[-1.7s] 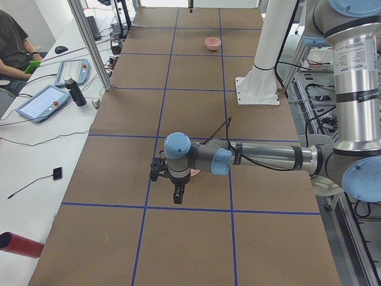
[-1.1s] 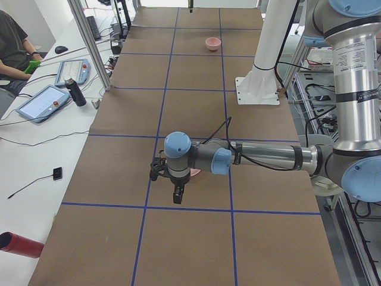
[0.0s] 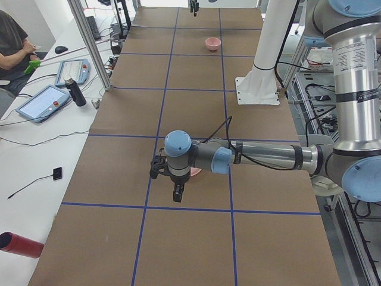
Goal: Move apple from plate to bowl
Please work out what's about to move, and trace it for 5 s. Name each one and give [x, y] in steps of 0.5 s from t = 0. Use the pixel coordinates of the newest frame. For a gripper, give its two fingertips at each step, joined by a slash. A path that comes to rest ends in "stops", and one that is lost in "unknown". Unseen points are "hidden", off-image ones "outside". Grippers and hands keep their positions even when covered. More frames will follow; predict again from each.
small pink bowl: [213, 44] [213, 44] [213, 44] [213, 44] [213, 44] [210, 45] [207, 46] [203, 47] [187, 62] [175, 75] [170, 81]
left gripper: [177, 201]/[179, 193] [177, 201]/[179, 193] [178, 201]/[180, 193] [178, 201]/[180, 193] [178, 201]/[180, 193] [178, 202]/[180, 193] [179, 202]/[181, 194] [179, 202]/[181, 194] [177, 184]/[179, 177] [178, 168]/[179, 161] [182, 160]/[183, 154]
right gripper: [195, 16]/[192, 13] [200, 22]/[197, 19] [204, 29]/[201, 26] [208, 34]/[205, 31] [212, 39]/[209, 36] [210, 42]/[207, 39] [206, 44]/[205, 41] [202, 46]/[202, 43] [187, 60]/[187, 57] [176, 73]/[175, 69] [172, 79]/[170, 75]

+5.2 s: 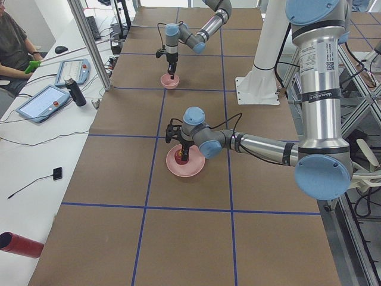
red and yellow apple: [182, 156] [182, 156] [182, 156] [181, 156] [179, 144] [177, 112] [174, 83] [172, 79] [170, 75] [169, 77] [170, 79]
left gripper: [184, 161]/[185, 154] [184, 164]/[186, 156] [183, 165]/[185, 157] [182, 164]/[183, 156] [181, 152]/[182, 144] [179, 118]/[180, 112] [177, 88]/[177, 82] [174, 83]/[175, 78] [173, 80]/[173, 75] [172, 81]/[172, 77] [173, 83]/[173, 78]
right gripper: [172, 79]/[170, 75] [171, 79]/[170, 76] [170, 78]/[171, 73] [177, 64]/[178, 60] [183, 51]/[184, 47] [187, 38]/[188, 35] [192, 27]/[191, 24] stops

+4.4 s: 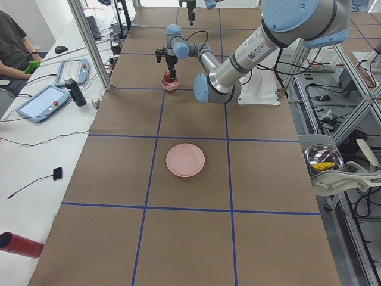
left gripper: [172, 81]/[172, 76] [173, 83]/[173, 78] [174, 84]/[174, 79] [174, 86]/[174, 80] [169, 106]/[170, 101] [164, 129]/[166, 123] [161, 149]/[163, 143] [162, 167]/[164, 159] [163, 184]/[165, 176] [165, 185]/[167, 177] [164, 187]/[166, 179]
right gripper: [192, 25]/[191, 22] [192, 25]/[191, 22] [192, 25]/[191, 22] [192, 25]/[191, 22] [188, 19]/[187, 16] [183, 12]/[183, 9] [180, 7]/[181, 5] [180, 5]/[180, 3] [179, 4]/[180, 2] [180, 7]/[180, 5] [180, 10]/[180, 7]

